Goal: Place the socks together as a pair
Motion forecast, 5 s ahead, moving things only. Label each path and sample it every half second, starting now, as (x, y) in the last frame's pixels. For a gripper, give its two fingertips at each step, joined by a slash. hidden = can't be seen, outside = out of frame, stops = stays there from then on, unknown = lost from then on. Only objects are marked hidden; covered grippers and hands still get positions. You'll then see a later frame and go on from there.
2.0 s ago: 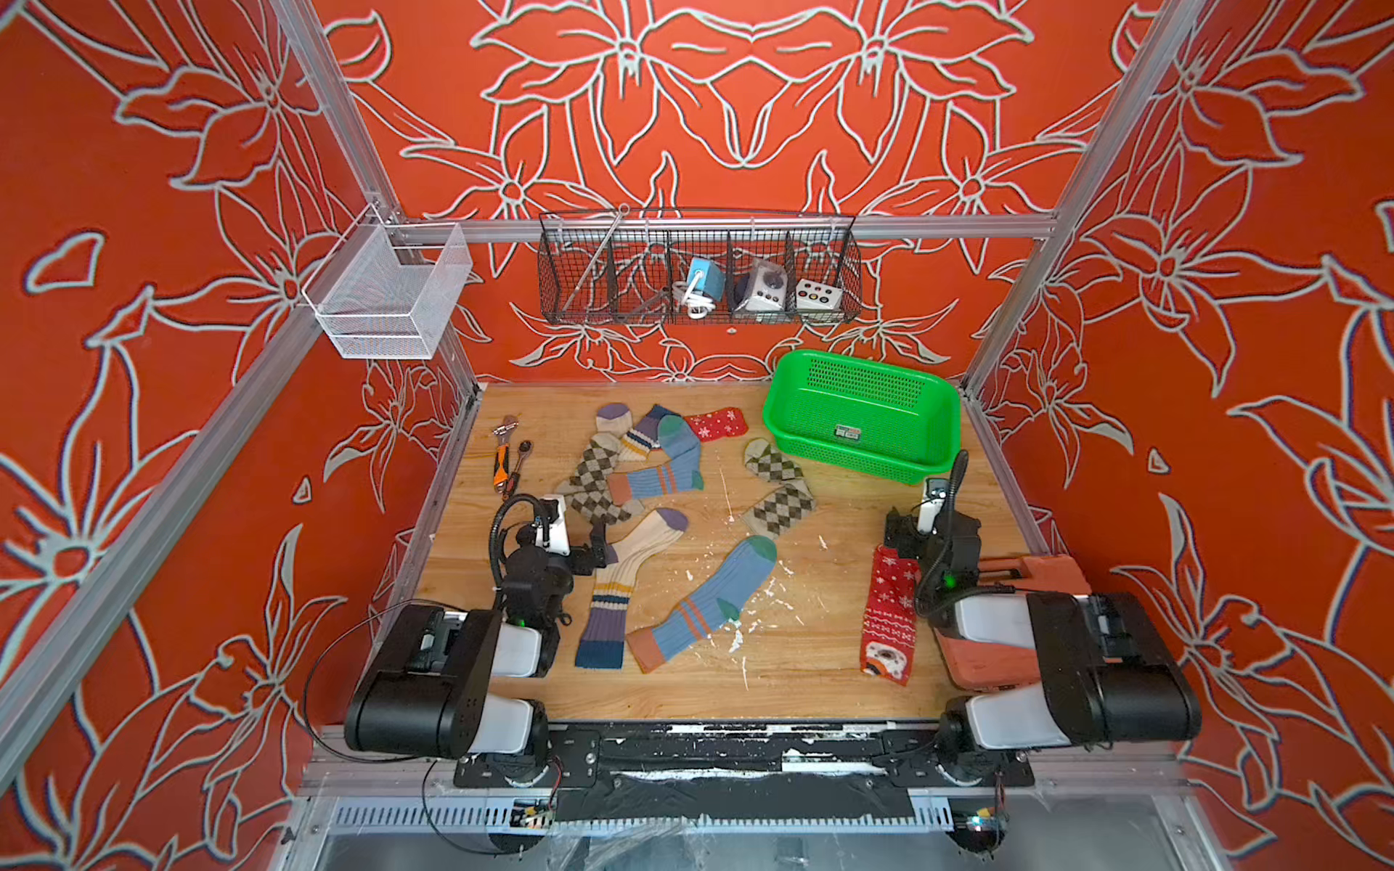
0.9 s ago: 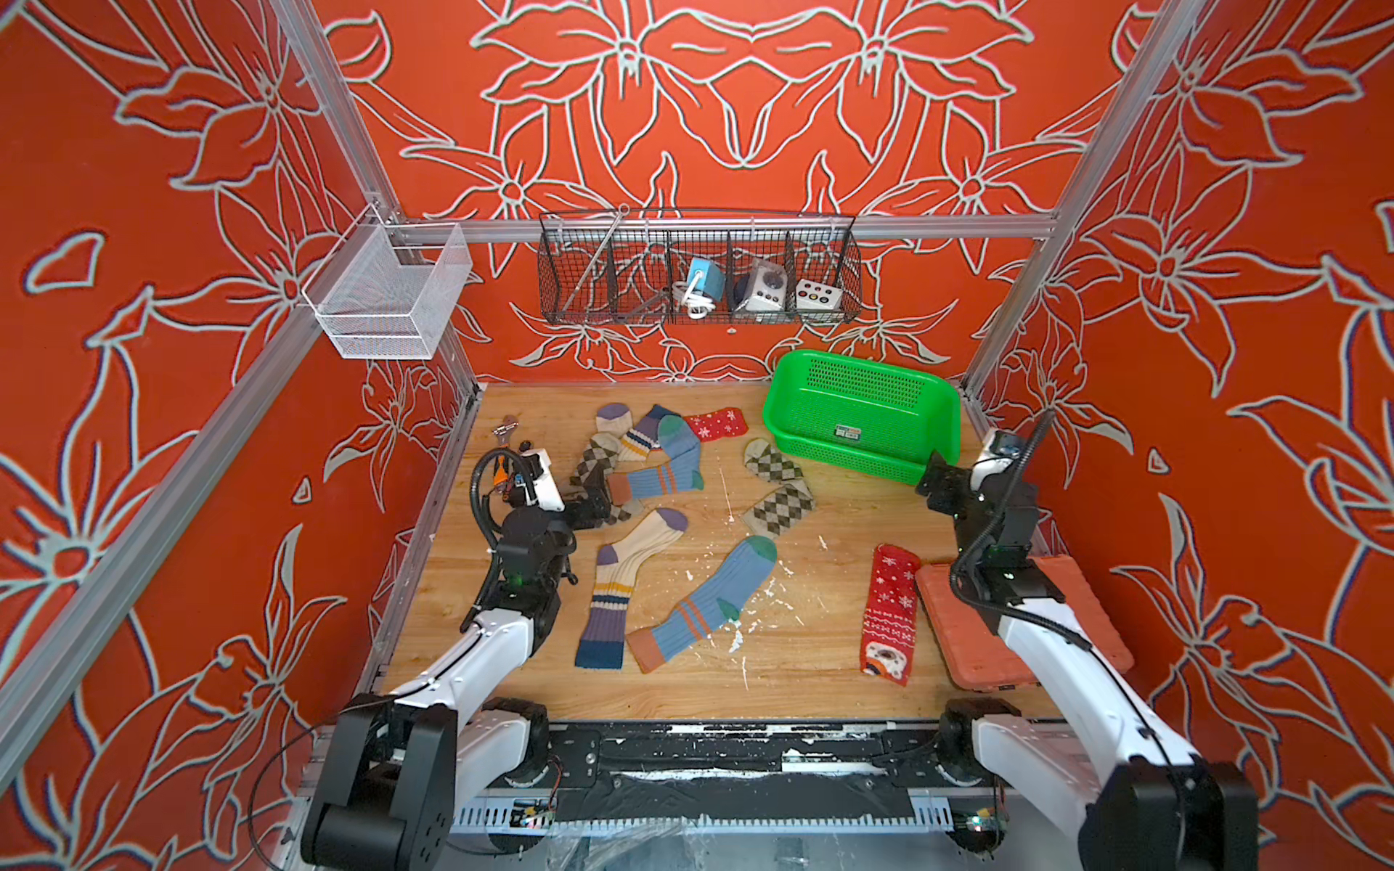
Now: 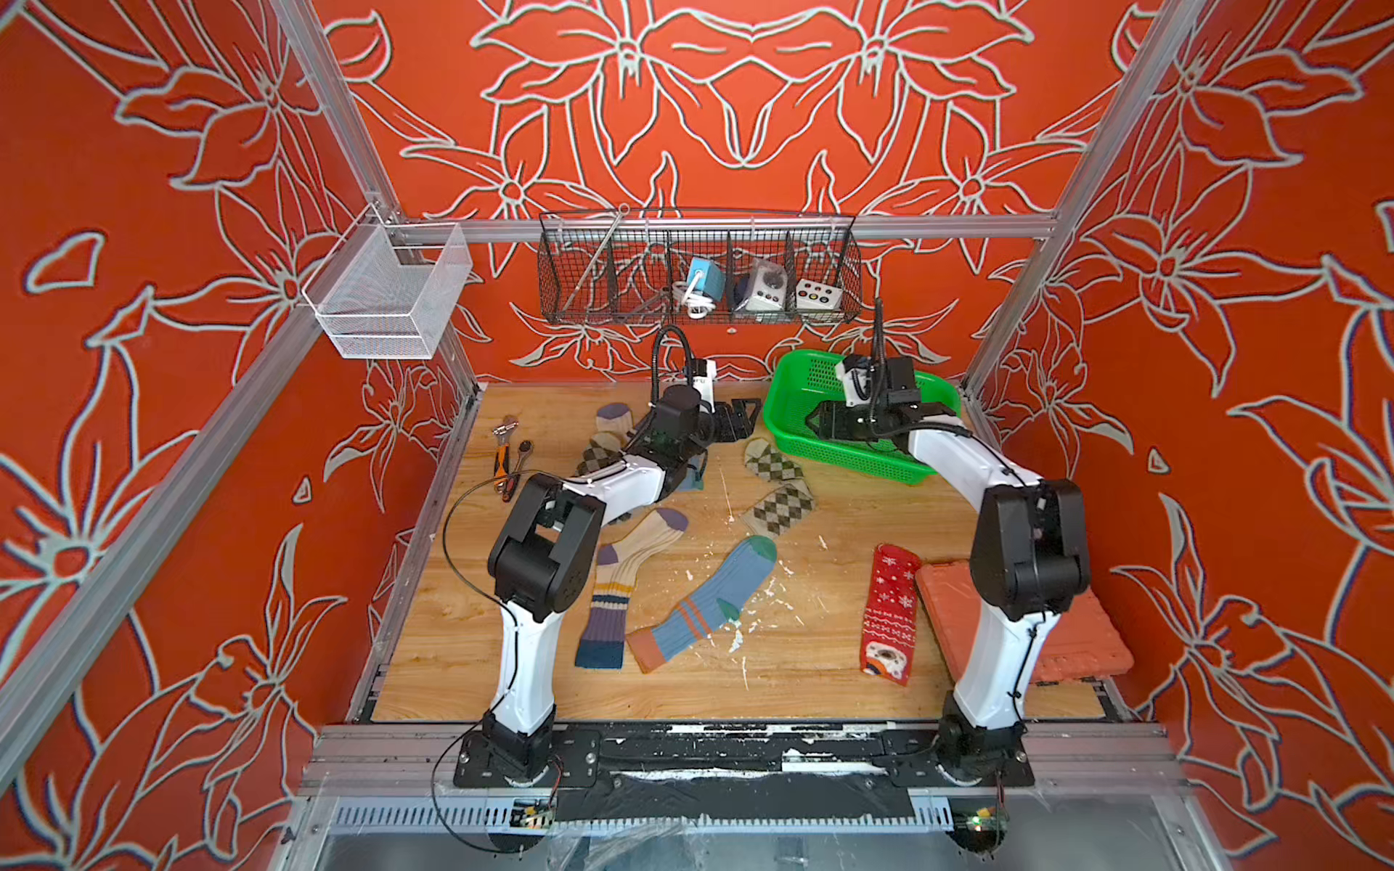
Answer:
green plastic basket: (863, 414) (857, 419) (854, 422) (851, 422) (839, 421) (809, 414) (795, 412) (795, 412) (795, 412) (780, 422) (769, 453)
brown argyle sock: (780, 488) (778, 491) (778, 494) (777, 494) (776, 494) (774, 494) (773, 494) (773, 494) (773, 494) (775, 507) (775, 531)
robot's left gripper: (730, 405)/(761, 403) (744, 402)/(773, 400) (759, 414)/(781, 413) (764, 416)/(780, 415) (726, 439)/(745, 438) (649, 450)/(667, 446) (624, 453)/(642, 448) (643, 453)/(666, 446) stops
robot's right gripper: (804, 421)/(831, 422) (776, 441)/(797, 442) (862, 438)/(891, 442) (932, 462)/(958, 473) (925, 461)/(939, 467) (882, 459)/(885, 460) (871, 469)/(875, 469) (892, 442)/(919, 450) (868, 441)/(886, 449) (865, 449)/(871, 450) (859, 469)/(865, 470)

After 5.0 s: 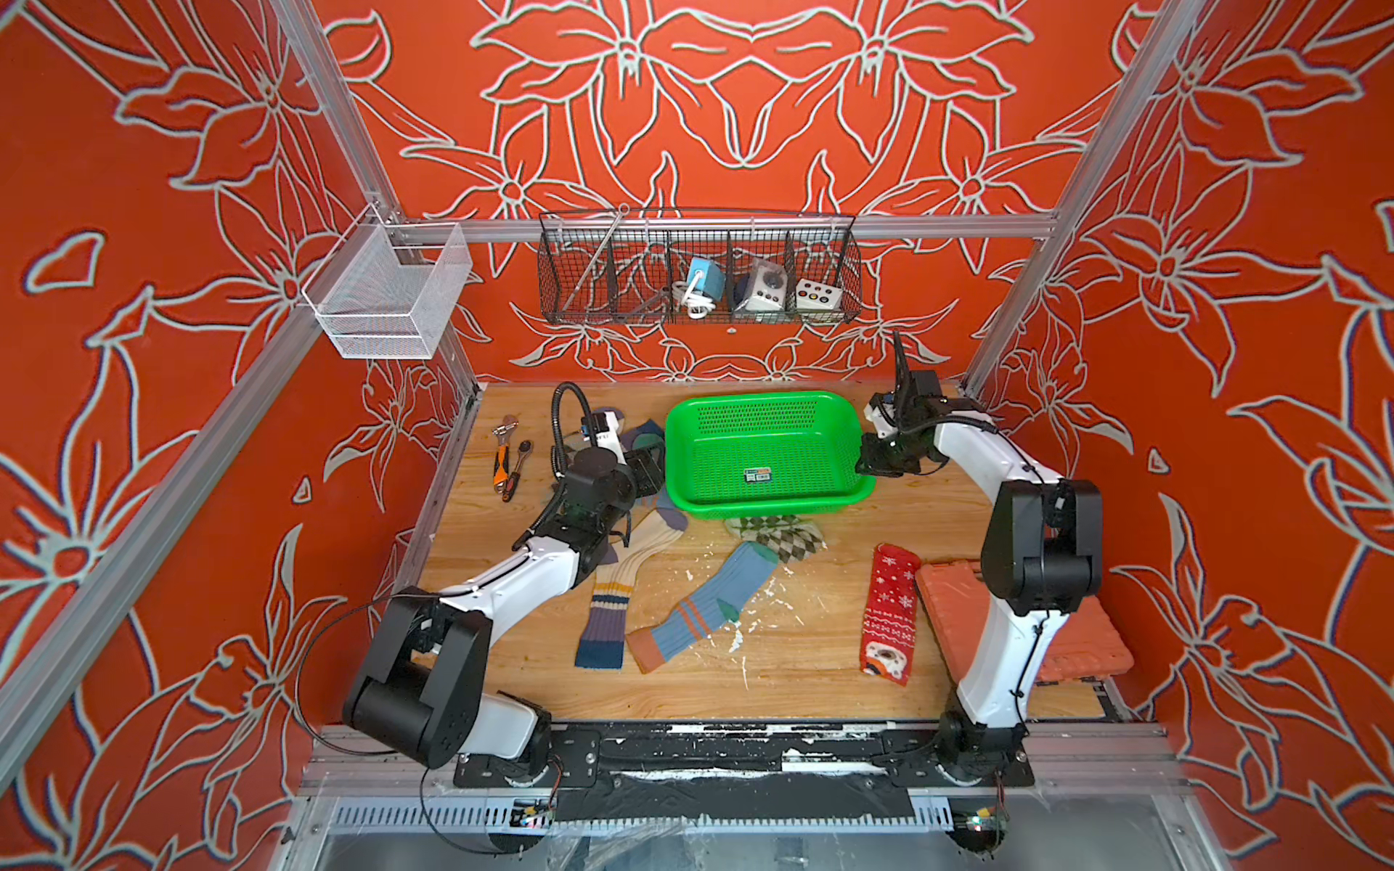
green plastic basket: (769, 453) (795, 446) stops
blue sock with orange cuff: (706, 605) (706, 605) (706, 605) (706, 605) (706, 605) (706, 605) (706, 605) (762, 578) (793, 567) (758, 601) (743, 605)
robot's left gripper: (640, 452)/(662, 446) (642, 454)/(664, 448) (642, 454)/(666, 448) (663, 493)/(691, 490) (674, 555)/(705, 558) (657, 567)/(687, 572) (655, 568)/(685, 573) (651, 567)/(681, 571) (654, 567)/(683, 571) (649, 565)/(679, 566) (651, 585)/(686, 585)
robot's right gripper: (859, 469)/(865, 470) (884, 465)/(890, 466) (878, 452)/(897, 454) (856, 453)/(881, 454) (805, 570)/(822, 571) (776, 570)/(794, 572) (762, 561)/(765, 561) (795, 532)/(796, 532) (822, 524)/(823, 524) (712, 584)/(719, 581) (778, 537)/(794, 534)

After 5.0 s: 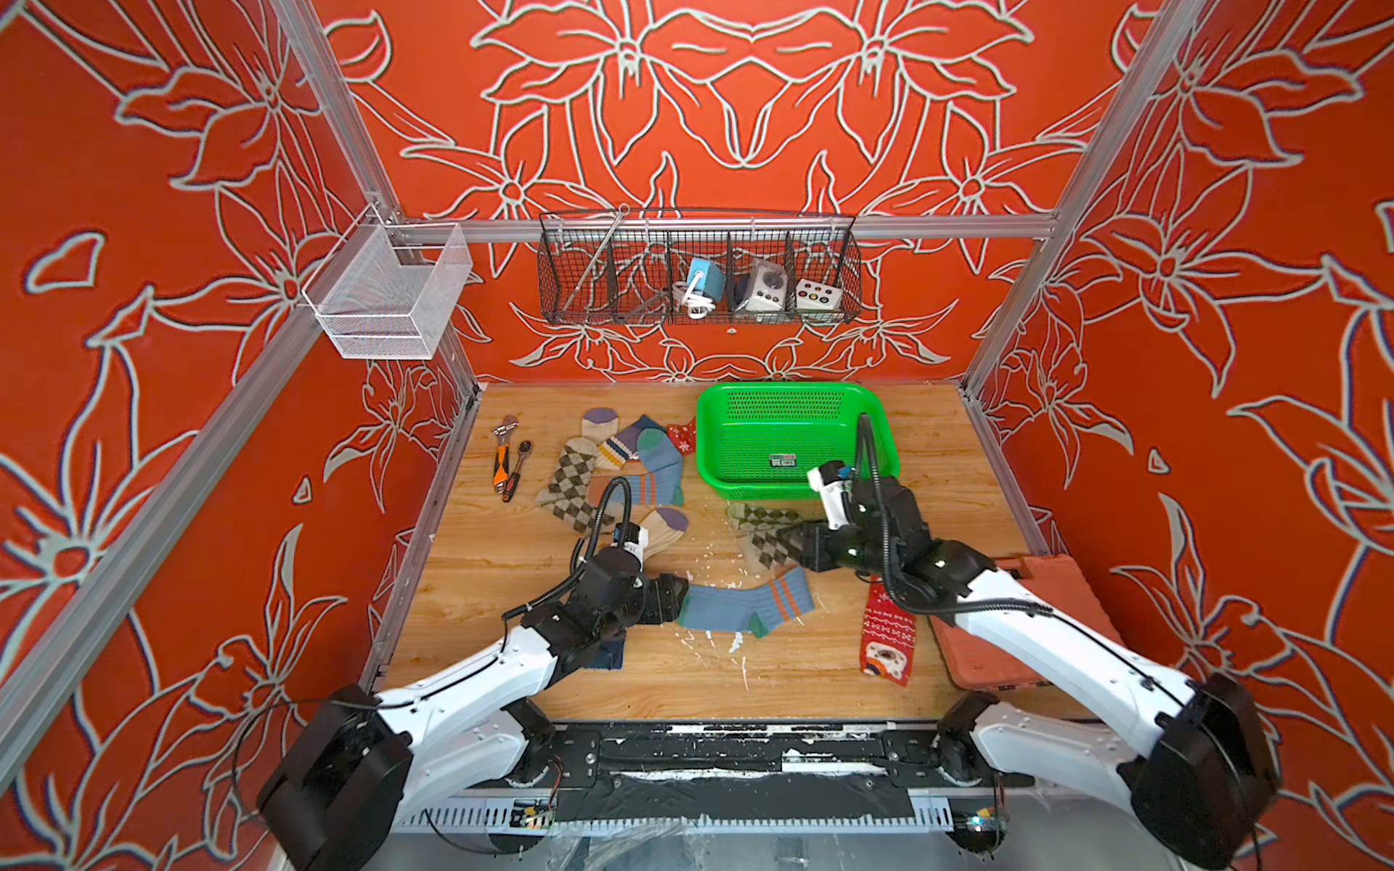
robot's left gripper: (651, 585)/(686, 585) (674, 599)/(689, 599) (686, 595)/(687, 595) (677, 580)/(678, 580) (663, 587)/(665, 587) (667, 579)/(672, 578) (662, 572)/(677, 570) (610, 498)/(642, 485) (606, 498)/(636, 486) (609, 493)/(636, 483) (575, 488)/(601, 475)
robot's right gripper: (778, 537)/(793, 534) (804, 585)/(822, 586) (813, 578)/(813, 578) (805, 598)/(820, 594) (819, 587)/(844, 585) (811, 578)/(830, 577) (823, 503)/(846, 506) (819, 497)/(841, 499) (820, 522)/(838, 523) stops

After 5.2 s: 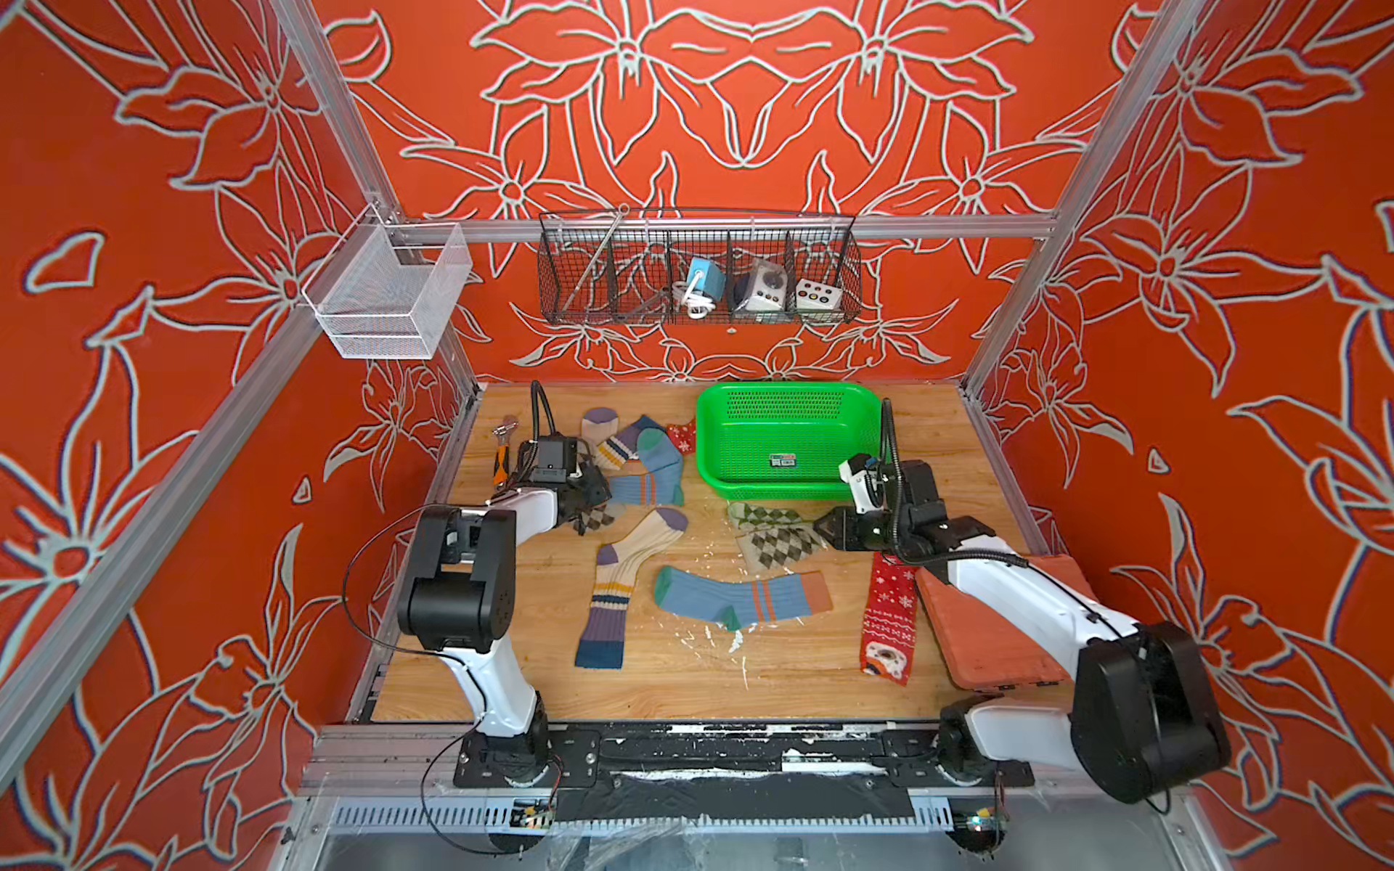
blue sock with orange cuff: (649, 475) (649, 475) (636, 475) (629, 497) (670, 562) (721, 578) (734, 588) stops
robot's left gripper: (584, 494)/(606, 483) (599, 491)/(603, 490) (606, 457)/(607, 457) (636, 472)/(637, 472) (706, 567)/(707, 567) (794, 573)/(819, 582) (662, 552)/(688, 551) (642, 584)/(660, 581) (641, 588)/(654, 584) (633, 593)/(647, 588) (623, 592)/(644, 586)
robot's right gripper: (814, 526)/(826, 526) (816, 529)/(823, 529) (818, 530)/(824, 530) (822, 526)/(829, 526) (824, 525)/(831, 524) (823, 532)/(838, 532) (818, 553)/(836, 554) (802, 505)/(818, 507) (790, 481)/(805, 482) (808, 513)/(828, 513) (805, 531)/(817, 531)

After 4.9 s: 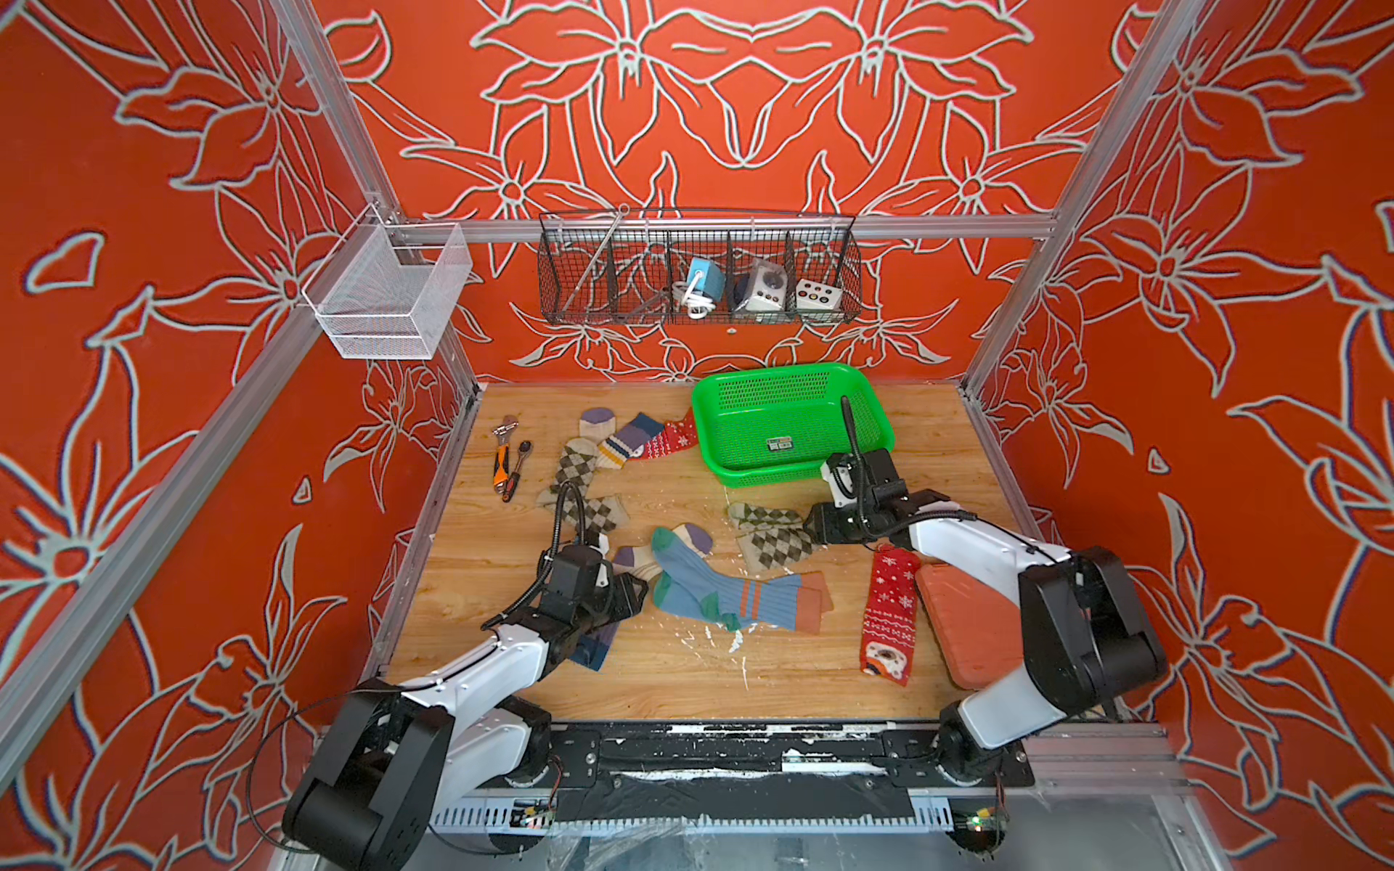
brown argyle sock: (775, 531) (799, 525) (913, 540) stops
beige sock with purple stripes: (627, 590) (621, 586) (619, 586) (619, 586) (619, 586) (619, 586) (610, 582) (568, 566) stops
robot's left gripper: (626, 593)/(646, 587) (614, 581)/(635, 574) (597, 572)/(615, 560) (604, 552)/(623, 542) (622, 536)/(625, 535) (607, 550)/(630, 543) (626, 554)/(627, 554) (567, 536)/(568, 536) (606, 536)/(638, 526) (644, 546)/(671, 541) (654, 552)/(668, 550)
robot's right gripper: (804, 528)/(825, 527) (839, 517)/(840, 517) (897, 505)/(918, 512) (883, 508)/(902, 514) (876, 505)/(893, 510) (871, 504)/(888, 510) (869, 504)/(886, 509) (865, 505)/(882, 510) (819, 534)/(838, 534) (824, 593)/(842, 593) (813, 620)/(830, 621)

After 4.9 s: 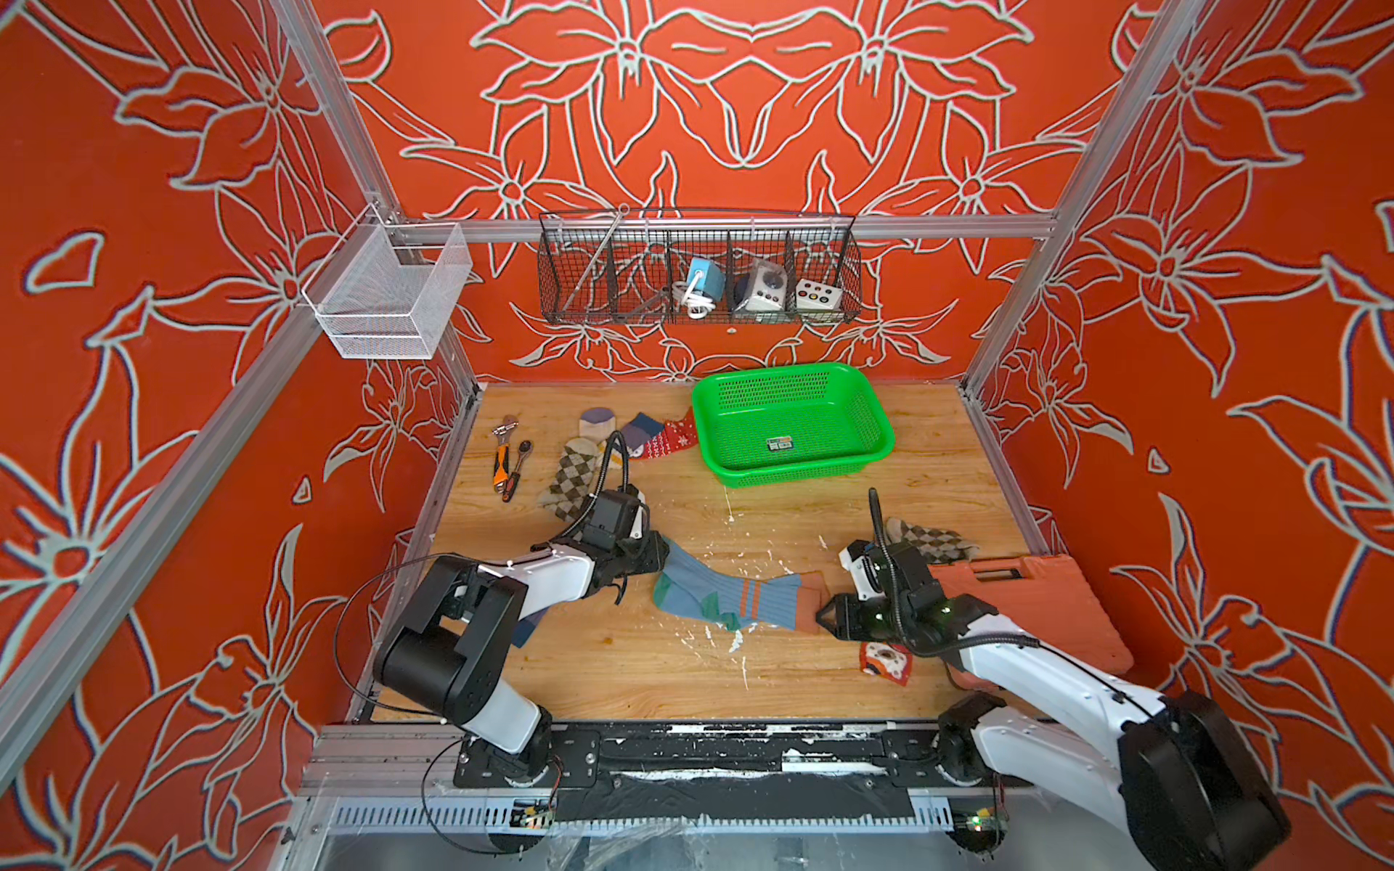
blue sock with orange cuff: (734, 588) (736, 572) (738, 556) stops
robot's left gripper: (652, 553)/(668, 550) (663, 551)/(664, 550) (664, 530)/(665, 530) (665, 534)/(668, 533) (655, 532)/(679, 528) (647, 560)/(676, 557) (656, 588)/(681, 587) (655, 604)/(669, 604) (662, 601)/(662, 601) (648, 593)/(674, 592) (626, 594)/(657, 589)
robot's right gripper: (817, 618)/(835, 619) (808, 616)/(811, 616) (817, 563)/(818, 563) (814, 547)/(815, 547) (806, 534)/(819, 533) (812, 555)/(842, 553) (815, 591)/(843, 591) (820, 604)/(836, 604) (828, 598)/(828, 597) (818, 606)/(839, 606) (810, 604)/(835, 604)

